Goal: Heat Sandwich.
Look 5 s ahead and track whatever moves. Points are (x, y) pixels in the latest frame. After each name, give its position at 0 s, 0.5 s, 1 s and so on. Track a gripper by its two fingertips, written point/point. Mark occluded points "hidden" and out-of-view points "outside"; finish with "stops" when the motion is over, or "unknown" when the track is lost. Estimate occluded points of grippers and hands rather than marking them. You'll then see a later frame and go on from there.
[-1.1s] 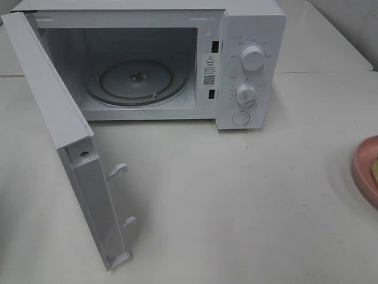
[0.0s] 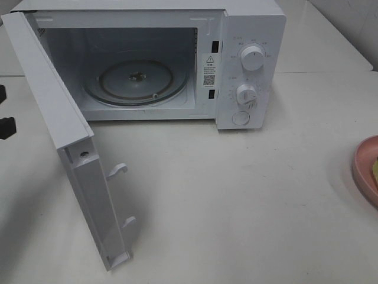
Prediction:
white microwave door: (64, 137) (98, 109) (118, 91) (123, 83) (125, 77) (125, 74) stops
black robot gripper: (5, 92)/(15, 125) (57, 91)/(65, 122) (104, 82)/(113, 111) (145, 65)/(159, 91) (183, 61)/(200, 85) (199, 61)/(217, 83) (201, 61)/(220, 81) (180, 76)/(195, 99) (146, 103)/(155, 133) (113, 129)/(114, 166) (85, 131)/(83, 175)

